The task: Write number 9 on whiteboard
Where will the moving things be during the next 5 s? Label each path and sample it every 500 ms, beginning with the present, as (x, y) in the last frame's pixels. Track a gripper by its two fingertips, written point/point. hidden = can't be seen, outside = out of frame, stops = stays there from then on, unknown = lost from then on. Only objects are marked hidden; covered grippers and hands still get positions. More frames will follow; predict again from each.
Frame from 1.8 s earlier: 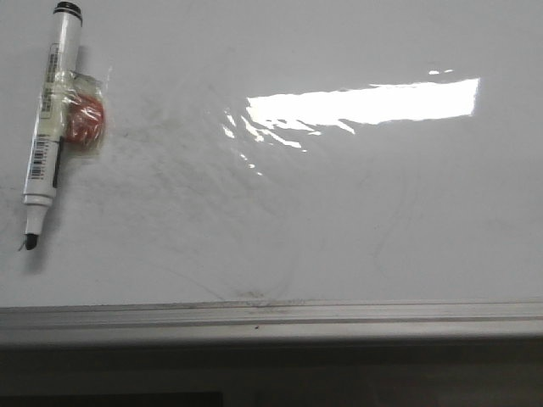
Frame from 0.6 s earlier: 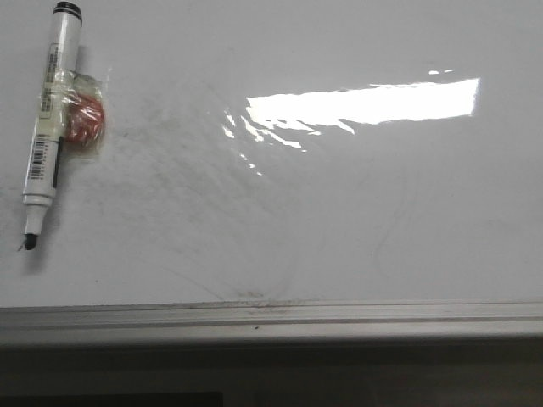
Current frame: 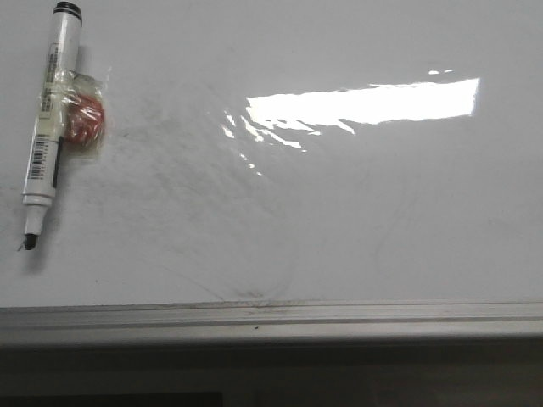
white marker with taped red magnet: (56, 121) (56, 121) (56, 121) (56, 121) (56, 121) (56, 121) (56, 121) (77, 116) (131, 103) (184, 91) (215, 88)
left gripper: outside outside outside outside outside outside outside (41, 136)/(22, 143) (98, 142)/(78, 129) (154, 149)/(134, 114) (186, 159)/(166, 113)

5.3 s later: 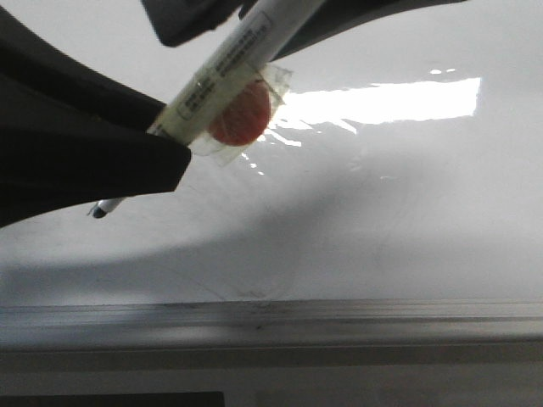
white marker with taped red magnet: (212, 95) (207, 100) (224, 1) (235, 0) (252, 6) (219, 37) (186, 68) (141, 102) (89, 126) (63, 130) (59, 137)
left gripper: (182, 168)/(163, 124) (182, 178)/(163, 125) (7, 41)/(0, 30) outside outside outside outside (135, 166)/(108, 142) (96, 167)/(67, 164) (78, 170)/(47, 170) (87, 175)/(47, 183)
right gripper: (161, 32)/(259, 44) (199, 44)/(253, 47) outside outside outside outside outside (132, 10)/(214, 30) (106, 0)/(225, 35) (103, 0)/(223, 30) (98, 0)/(214, 17)

